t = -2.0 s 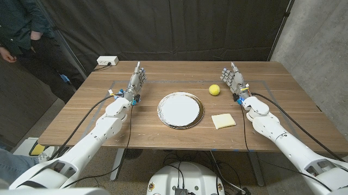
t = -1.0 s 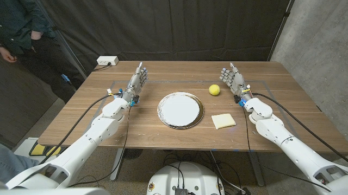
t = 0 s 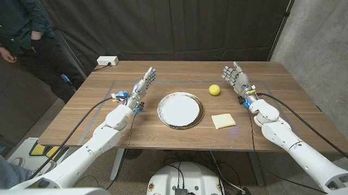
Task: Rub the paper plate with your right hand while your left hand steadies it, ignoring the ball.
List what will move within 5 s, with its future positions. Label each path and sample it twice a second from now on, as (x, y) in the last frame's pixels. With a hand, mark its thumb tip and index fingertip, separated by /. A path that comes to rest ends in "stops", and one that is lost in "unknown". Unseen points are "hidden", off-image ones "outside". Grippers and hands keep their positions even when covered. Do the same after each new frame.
left robot hand: (151, 68)/(154, 69) (152, 73)/(154, 72) (157, 79)/(155, 74) (161, 85)/(157, 77) (162, 92)/(157, 81) (164, 98)/(158, 85) (167, 103)/(163, 91) (168, 111)/(164, 100) (170, 117)/(166, 106) (171, 122)/(168, 111) (173, 127)/(170, 117)
right robot hand: (234, 62)/(226, 67) (236, 65)/(228, 69) (236, 68)/(228, 71) (235, 69)/(228, 73) (234, 73)/(227, 76) (235, 74)/(228, 77) (233, 74)/(227, 77) (230, 74)/(224, 77) (229, 74)/(223, 77) stops

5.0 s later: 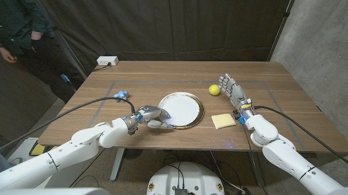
right robot hand: (226, 74)/(221, 77) (229, 77)/(226, 80) (233, 80)/(231, 83) (230, 88)/(234, 85) (228, 96)/(237, 86) (224, 101)/(235, 87) (219, 105)/(229, 88) (215, 110)/(223, 92) (214, 114)/(220, 97) (213, 119)/(219, 101) (215, 122)/(219, 103)

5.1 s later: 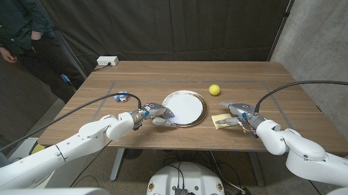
pale yellow sponge: (223, 121) (223, 121) (223, 121) (222, 121) (222, 121) (222, 119) (221, 116) (219, 114) (216, 111) (209, 109) (202, 108)
right robot hand: (216, 122)/(219, 103) (216, 125)/(219, 107) (215, 127)/(219, 109) (215, 127)/(218, 112) (215, 126)/(218, 113) (218, 123)/(219, 113) (216, 120)/(217, 111) (214, 117)/(215, 108) (210, 114)/(212, 106) (203, 112)/(205, 104) (196, 110)/(197, 102)

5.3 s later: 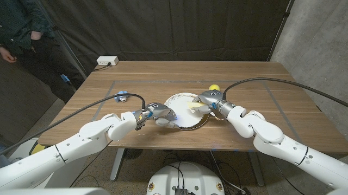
right robot hand: (192, 109)/(192, 101) (189, 110)/(190, 102) (187, 111)/(188, 103) (185, 112)/(185, 103) (184, 112)/(186, 101) (184, 111)/(186, 99) (183, 109)/(186, 97) (184, 110)/(187, 100) (187, 112)/(190, 104) stops

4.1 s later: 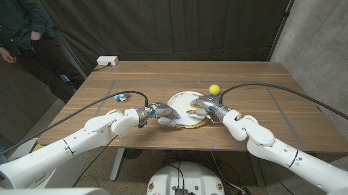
pale yellow sponge: (195, 108) (194, 107) (194, 106) (189, 105) (186, 105) (191, 105) (197, 107) (198, 104) (194, 100) (186, 99) (190, 100)
right robot hand: (187, 112)/(190, 105) (187, 112)/(190, 105) (187, 111)/(190, 105) (183, 110)/(186, 104) (179, 109)/(182, 104) (183, 110)/(186, 105) (189, 111)/(193, 107) (190, 109)/(194, 105) (185, 104)/(189, 100) (178, 104)/(182, 99) (181, 105)/(185, 100)

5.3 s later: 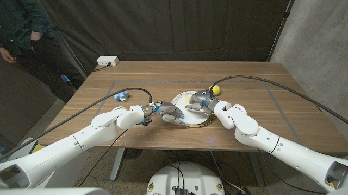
pale yellow sponge: (194, 101) (199, 105) (201, 107) (197, 104) (194, 101) (191, 98) (196, 97) (205, 99) (210, 104) (209, 106) (205, 107)
right robot hand: (185, 107)/(189, 102) (191, 111)/(195, 106) (193, 112)/(196, 107) (189, 108)/(193, 104) (185, 105)/(189, 100) (182, 102)/(187, 98) (187, 102)/(191, 97) (196, 102)/(200, 97) (201, 104)/(207, 99) (201, 105)/(206, 101) (197, 106)/(202, 102)

